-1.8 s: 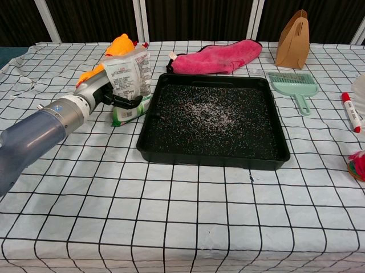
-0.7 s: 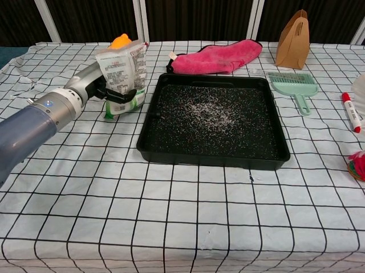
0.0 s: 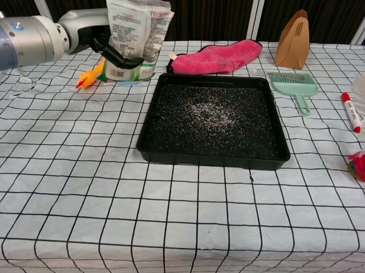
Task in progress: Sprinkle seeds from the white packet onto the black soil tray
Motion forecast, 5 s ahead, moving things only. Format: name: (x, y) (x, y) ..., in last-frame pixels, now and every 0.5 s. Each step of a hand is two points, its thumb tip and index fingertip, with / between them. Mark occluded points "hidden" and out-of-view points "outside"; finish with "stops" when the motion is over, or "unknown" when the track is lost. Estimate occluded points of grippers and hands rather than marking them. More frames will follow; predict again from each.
white and green seed packet: (136, 39) (152, 42) (163, 46) (166, 49) (163, 52) (157, 53) (155, 54) (153, 57) (153, 61) stops
five-fingered robot hand: (143, 60)/(156, 33) (155, 63)/(171, 39) (163, 66)/(182, 46) (163, 68)/(183, 51) (160, 69)/(179, 54) (155, 70)/(172, 56) (153, 71)/(171, 56) (151, 74)/(169, 59) (151, 76)/(168, 62) (149, 76)/(167, 64) (148, 77)/(167, 66)

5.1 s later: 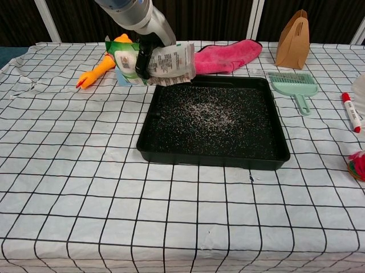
white and green seed packet: (152, 63) (152, 64) (150, 65) (160, 61) (179, 46) (188, 26) (147, 8) (111, 20) (108, 49) (117, 71) (125, 76)
five-fingered robot hand: (148, 77)/(167, 66) (148, 78)/(167, 67) (146, 79)/(164, 68) (157, 76)/(174, 63) (179, 64)/(195, 46) (191, 44)/(206, 21) (159, 21)/(166, 3) (126, 30)/(127, 10) (122, 59)/(123, 36) (132, 79)/(133, 59) (139, 85)/(139, 65)

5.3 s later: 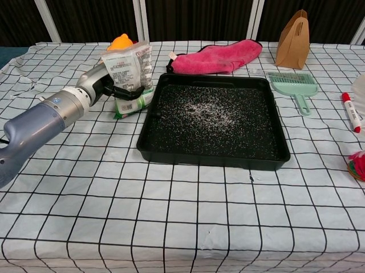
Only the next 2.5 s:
five-fingered robot hand: (143, 88)/(143, 68) (143, 98)/(144, 72) (141, 101)/(144, 67) (124, 95)/(130, 53) (103, 89)/(112, 40) outside

